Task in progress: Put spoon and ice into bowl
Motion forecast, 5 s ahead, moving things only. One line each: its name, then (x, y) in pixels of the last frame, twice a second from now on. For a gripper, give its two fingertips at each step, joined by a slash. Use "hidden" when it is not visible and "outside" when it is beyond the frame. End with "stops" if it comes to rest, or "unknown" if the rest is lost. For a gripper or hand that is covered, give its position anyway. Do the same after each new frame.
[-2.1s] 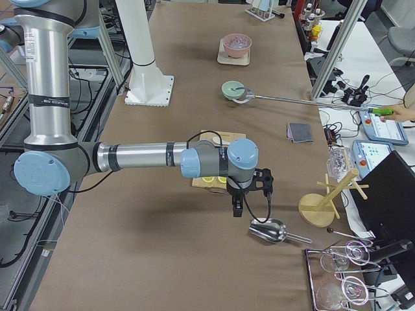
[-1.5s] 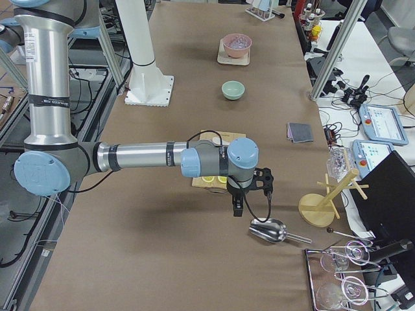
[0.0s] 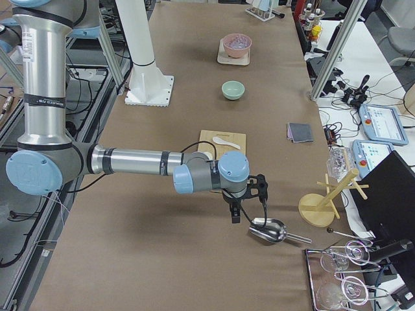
robot's left gripper: outside outside outside outside (240, 6)/(241, 10) (241, 16)/(242, 21) (240, 22)/(241, 27) stops
robot's right gripper: (233, 195)/(235, 217) (231, 192)/(235, 214) (232, 182)/(235, 205) (238, 169)/(240, 191) (242, 153)/(243, 172) (242, 143)/(242, 160) (235, 139)/(235, 154) (231, 138)/(230, 151) (227, 140)/(226, 150) (228, 140)/(228, 147) (229, 139)/(229, 142)

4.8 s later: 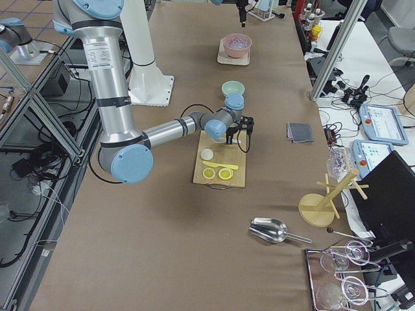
white spoon: (226, 141) (230, 128) (234, 115) (237, 102) (237, 96) (237, 89) stops
robot's left gripper: (241, 23)/(242, 28) (240, 26)/(241, 31) (238, 30)/(238, 36) (235, 34)/(235, 40) (228, 39)/(227, 45) (226, 40)/(225, 46) stops
robot's right gripper: (228, 140)/(228, 143) (232, 131)/(232, 134) (237, 116)/(236, 119) (237, 102)/(236, 105) (238, 94)/(237, 97) (240, 88)/(239, 91) (243, 87)/(242, 90) (245, 86)/(243, 89) (248, 79)/(244, 88) (248, 79)/(243, 92) (248, 82)/(243, 96)

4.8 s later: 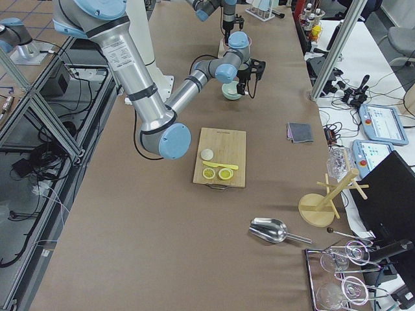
robot's left gripper: (226, 43)/(226, 47) (226, 45)/(226, 46) (226, 43)/(226, 45) (232, 38)/(232, 40) (237, 48)/(237, 50) (238, 70)/(238, 72) (235, 77)/(235, 80) (237, 62)/(237, 70) (244, 34)/(241, 42) (248, 9)/(244, 16) outside
robot's right gripper: (248, 81)/(243, 94) (249, 85)/(244, 100) (250, 86)/(245, 101) (253, 98)/(249, 115) (245, 129)/(244, 148) (238, 145)/(237, 165) (237, 146)/(237, 166) (237, 150)/(238, 169) (237, 159)/(241, 179) (239, 161)/(242, 182) (238, 173)/(242, 194)

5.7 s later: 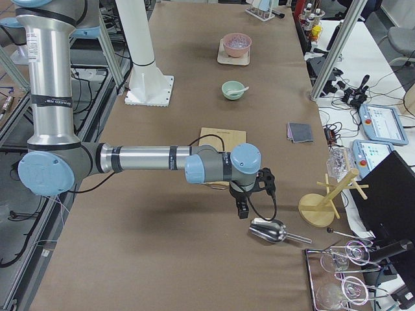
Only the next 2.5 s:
robot's right gripper: (236, 192)/(241, 214) (233, 193)/(238, 215) (228, 195)/(232, 217) stops

